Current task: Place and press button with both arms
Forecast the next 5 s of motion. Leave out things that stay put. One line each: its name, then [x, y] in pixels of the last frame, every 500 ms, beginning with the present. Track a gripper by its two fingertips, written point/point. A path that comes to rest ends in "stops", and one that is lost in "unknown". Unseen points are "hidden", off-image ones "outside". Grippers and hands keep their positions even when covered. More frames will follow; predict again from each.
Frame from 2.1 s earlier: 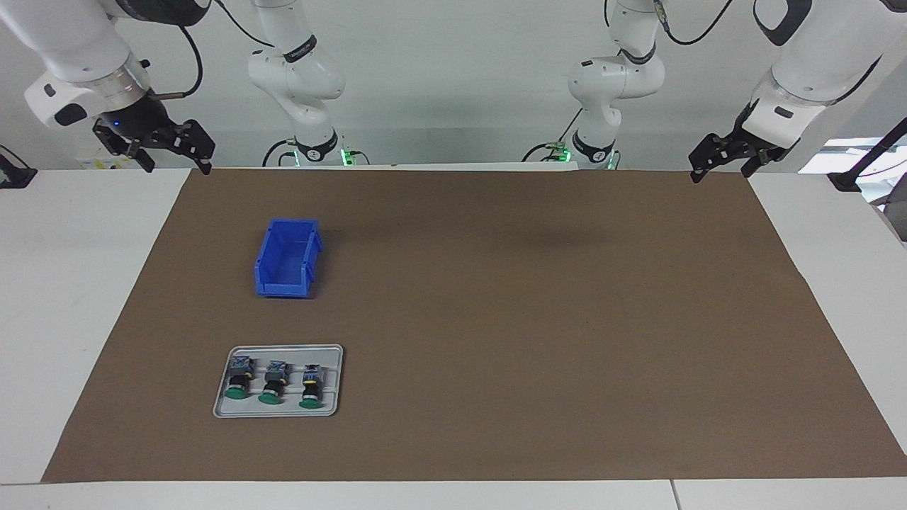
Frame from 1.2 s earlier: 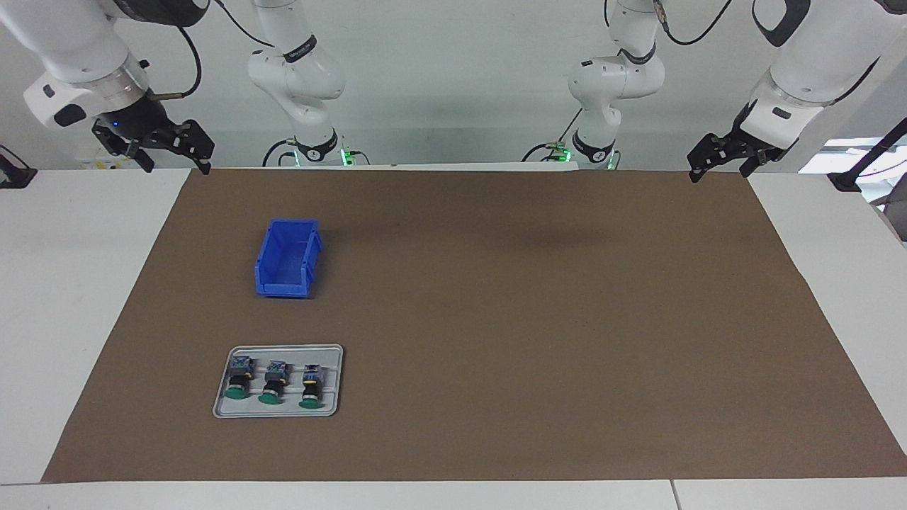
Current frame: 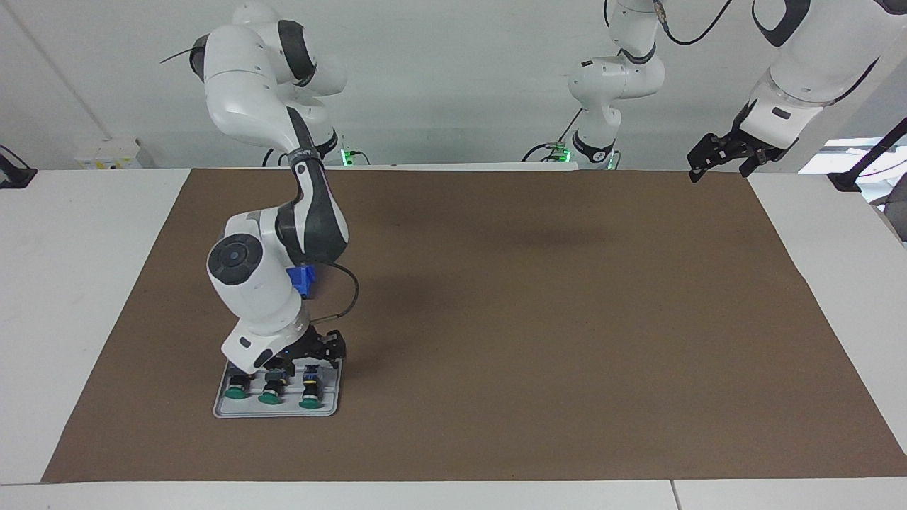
green-capped push button: [312, 387] [312, 387] [312, 387] [312, 387] [340, 344] [370, 306] [400, 289] [430, 273] [461, 265] [478, 269] [476, 273]
robot's right gripper: [295, 372]/[334, 365] [284, 384]/[323, 378] [293, 391]/[329, 386] [301, 384]/[320, 381] [303, 355]/[319, 353] [385, 290]/[400, 294] [420, 270]/[432, 278] [433, 263]/[439, 275] [473, 259]/[474, 270] [483, 268]/[484, 279] [482, 270]/[483, 282]

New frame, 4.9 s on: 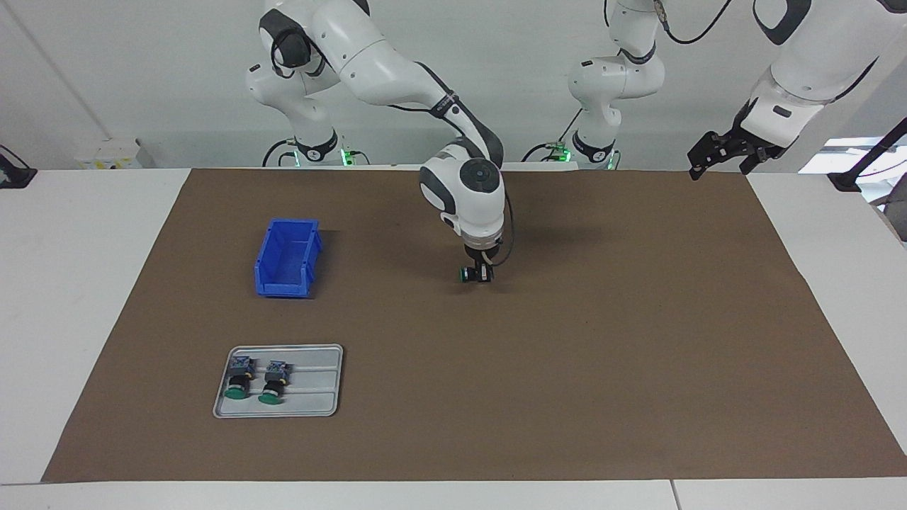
robot's left gripper: [697, 175]/[743, 169] [697, 175]/[743, 169] [696, 174]/[742, 166] [681, 180]/[721, 164] [621, 204]/[648, 177] [580, 225]/[589, 193] [523, 252]/[526, 218] [486, 274]/[486, 240] [476, 283]/[475, 251] [472, 286]/[470, 259] [471, 289]/[468, 264]
robot's right gripper: [482, 270]/[483, 282] [478, 265]/[482, 285] [461, 247]/[470, 280] [356, 233]/[386, 262] [231, 226]/[276, 237] [170, 193]/[223, 194] [164, 189]/[217, 189] [158, 189]/[211, 189] stops

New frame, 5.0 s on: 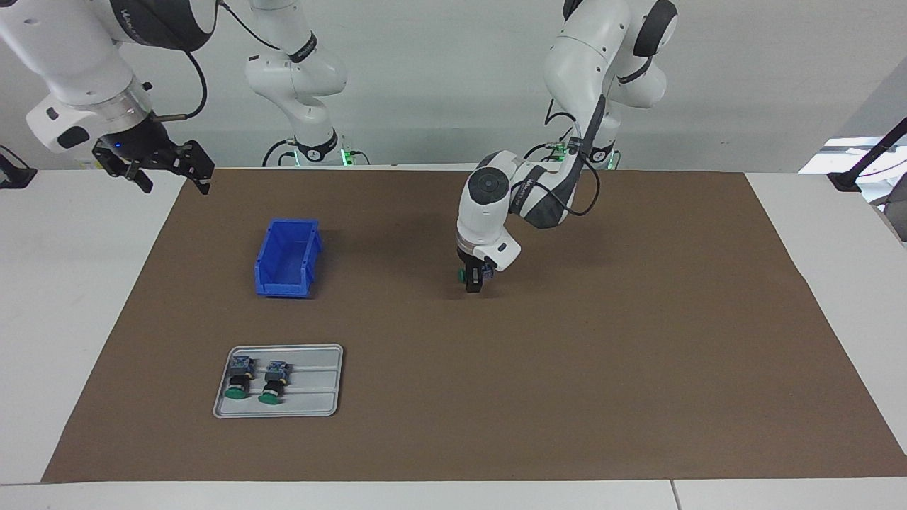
green-capped push button: [476, 273] [476, 273] [476, 272] [498, 262] [520, 266] [515, 267] stops
robot's left gripper: [471, 289]/[468, 264] [468, 282]/[467, 269] [468, 281]/[467, 269] [488, 275]/[486, 263] [515, 275]/[513, 263] [506, 273]/[504, 261] stops

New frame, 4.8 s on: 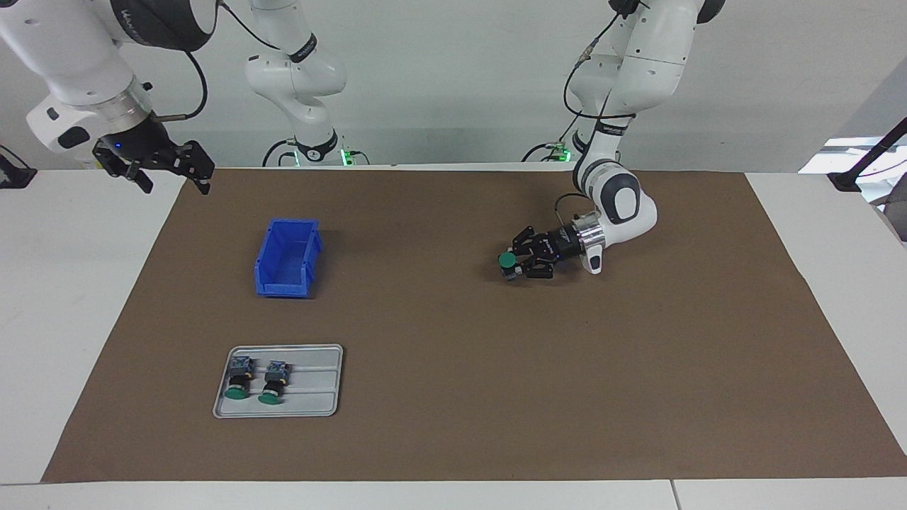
robot's left gripper: [506, 272]/[501, 261] [504, 272]/[500, 262] [504, 273]/[500, 261] [517, 282]/[504, 252] [520, 282]/[506, 253] [516, 281]/[502, 252] [511, 276]/[497, 246] [517, 266]/[503, 236] [526, 251]/[520, 223] [543, 241]/[552, 217] [544, 236]/[565, 220]

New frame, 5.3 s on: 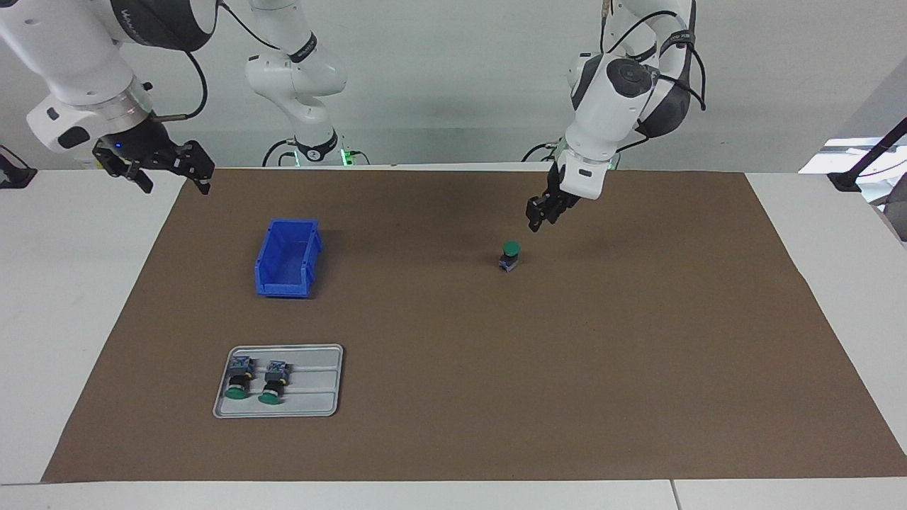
robot's left gripper: [533, 229]/[549, 221] [520, 237]/[520, 237] [515, 246]/[515, 246] [513, 250]/[513, 250] [512, 250]/[512, 250] [512, 248]/[519, 246] [557, 236]/[585, 226] [650, 224]/[685, 211] [687, 191]/[725, 178] [710, 183]/[750, 172] [693, 183]/[735, 173]
robot's right gripper: [151, 188]/[204, 190] [151, 188]/[204, 190] [151, 188]/[204, 190] [151, 188]/[204, 190] [151, 188]/[204, 190] [151, 188]/[204, 190] [151, 188]/[204, 190] [151, 188]/[204, 190] [166, 191]/[219, 190] [350, 207]/[398, 207] [492, 243]/[531, 255]

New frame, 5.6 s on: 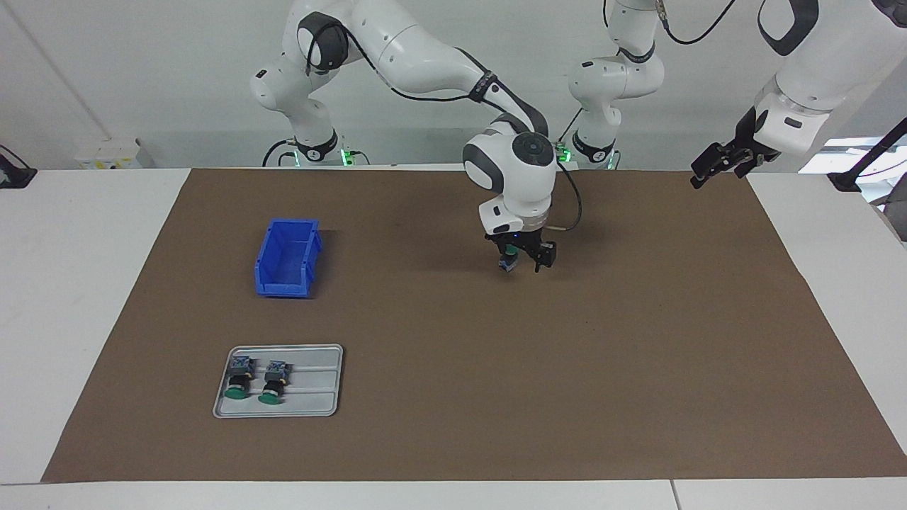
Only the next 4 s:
green-capped push button: [509, 256] [508, 256] [507, 256] [507, 256] [507, 256] [507, 256] [486, 253] [399, 253] [303, 255]
robot's right gripper: [503, 254]/[536, 269] [500, 248]/[533, 264] [500, 248]/[534, 263] [501, 244]/[534, 259] [497, 243]/[531, 258] [494, 253]/[517, 264] [488, 253]/[502, 258] [352, 247]/[368, 246] [275, 251]/[292, 249]

